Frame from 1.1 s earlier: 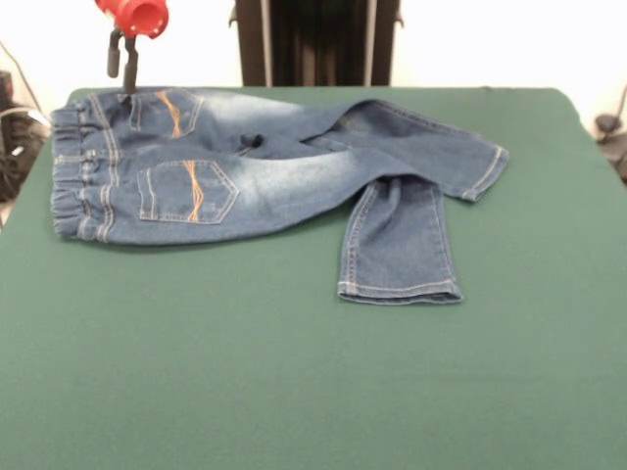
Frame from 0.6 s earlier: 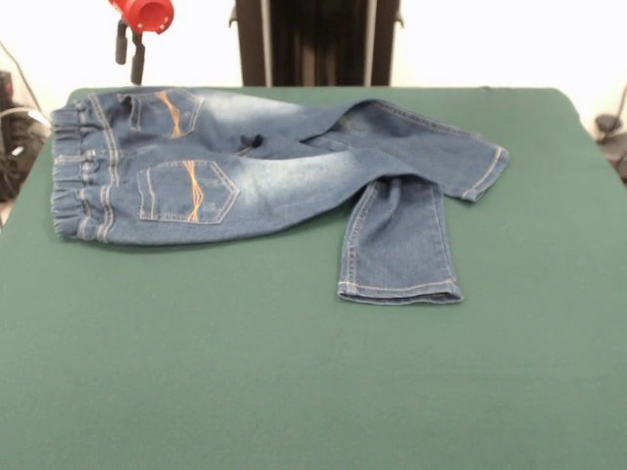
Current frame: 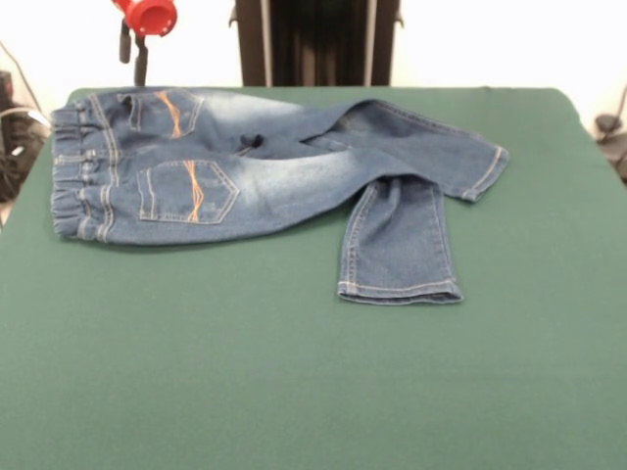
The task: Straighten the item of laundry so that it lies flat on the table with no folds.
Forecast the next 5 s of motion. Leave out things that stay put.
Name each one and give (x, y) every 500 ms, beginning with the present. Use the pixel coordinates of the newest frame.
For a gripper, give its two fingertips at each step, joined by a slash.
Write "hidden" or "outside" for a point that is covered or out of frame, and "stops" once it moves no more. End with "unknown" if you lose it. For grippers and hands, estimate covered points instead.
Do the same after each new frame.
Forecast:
blue jeans: (266, 178) (266, 178) (266, 178) (266, 178) (266, 178) (265, 179) (259, 182) (246, 189) (229, 199) (205, 218) (188, 236)
gripper: (142, 83)/(131, 67) (115, 98)/(104, 81) (115, 133)/(104, 114) (138, 195)/(125, 174) (137, 242)/(124, 219) (132, 251)/(120, 227) (115, 262)/(103, 239) (110, 264)/(96, 244) (69, 285)/(57, 266) (32, 327)/(22, 310) (13, 364)/(1, 349)

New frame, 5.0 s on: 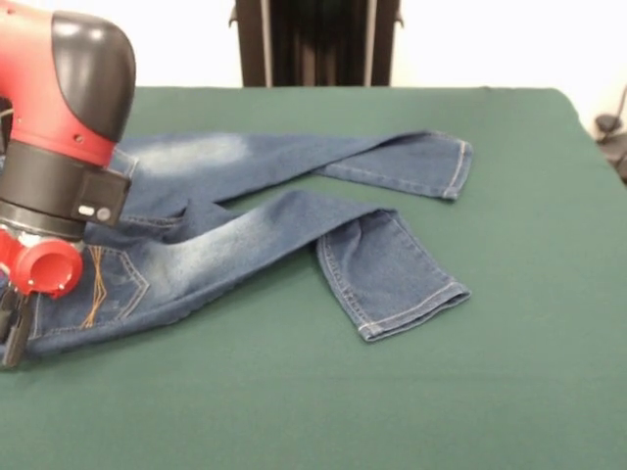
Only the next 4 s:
blue jeans: (188, 236) (196, 236) (205, 231) (207, 229) (205, 230) (201, 233) stops
gripper: (11, 368)/outside (108, 319)/(98, 294) (161, 278)/(147, 252) (145, 272)/(133, 246) (122, 276)/(107, 249) (62, 305)/(44, 277) (21, 301)/(5, 272) outside (6, 224)/(1, 197)

